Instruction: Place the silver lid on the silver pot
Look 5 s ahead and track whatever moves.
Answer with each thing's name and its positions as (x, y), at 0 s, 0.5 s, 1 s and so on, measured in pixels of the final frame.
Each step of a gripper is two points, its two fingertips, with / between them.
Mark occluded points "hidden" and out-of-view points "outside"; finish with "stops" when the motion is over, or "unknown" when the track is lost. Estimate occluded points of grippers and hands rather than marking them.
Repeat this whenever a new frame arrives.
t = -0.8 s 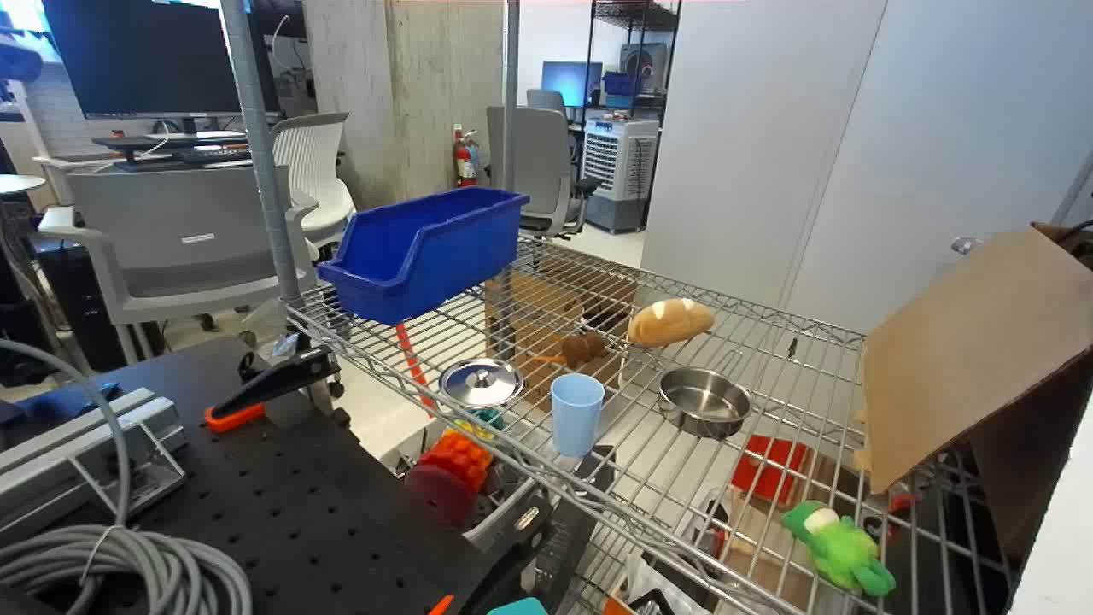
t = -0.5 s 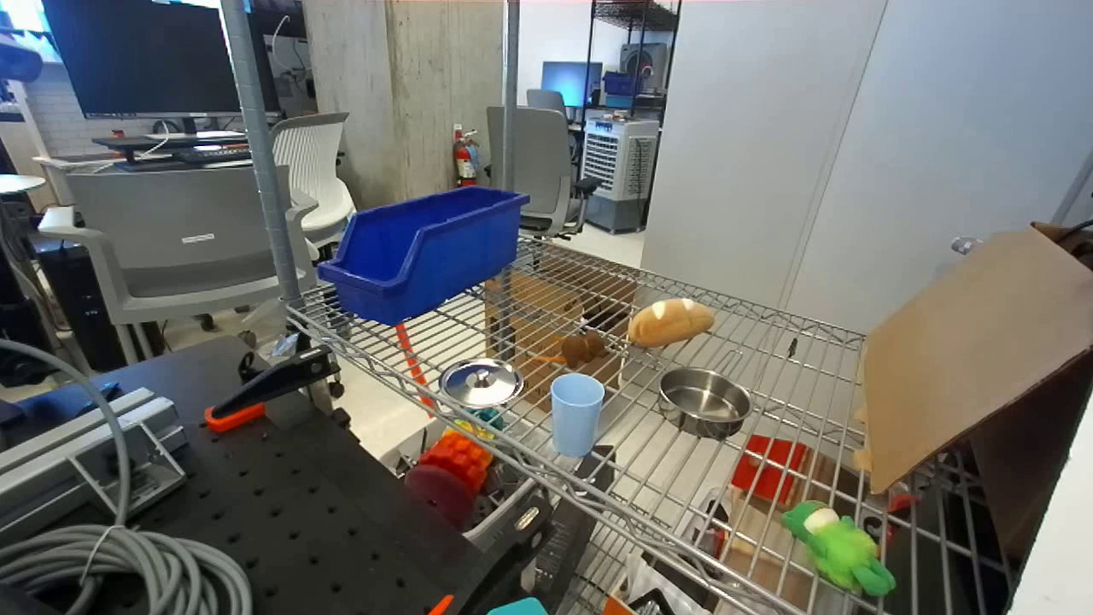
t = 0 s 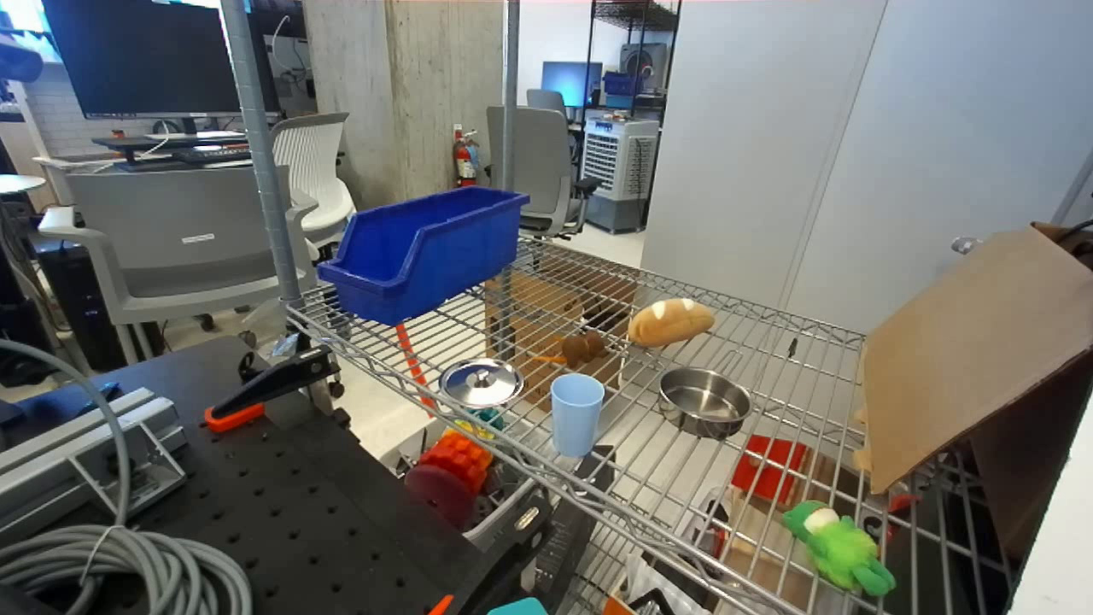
silver lid: (482, 383) (482, 383) (482, 383) (482, 383) (482, 383) (482, 383) (488, 362) (496, 340) (511, 322) (579, 328) (646, 333)
gripper: outside outside (481, 225)/(431, 197) (507, 337)/(463, 302) (496, 363)/(455, 331) (499, 376)/(460, 345) (496, 386)/(472, 365) (496, 374)/(489, 367) (516, 305)/(508, 299) (613, 284)/(604, 277) (668, 326)/(659, 318)

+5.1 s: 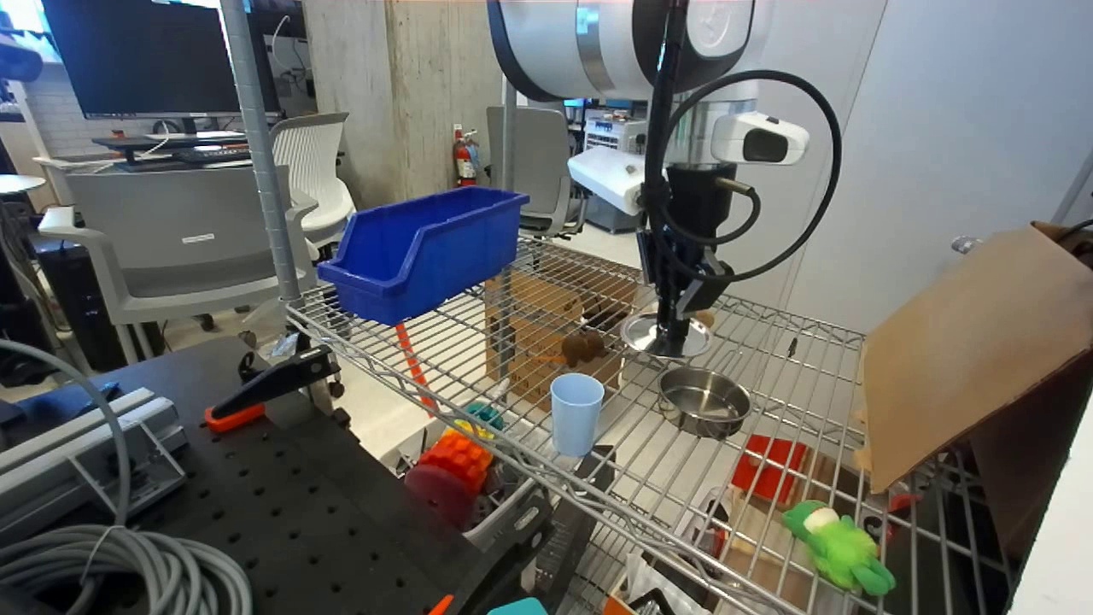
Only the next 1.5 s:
silver lid: (664, 335) (676, 352) (688, 370) (699, 386)
gripper: (676, 335)/(667, 327) (706, 367)/(697, 358) (715, 388)/(706, 379) (715, 394)/(694, 370)

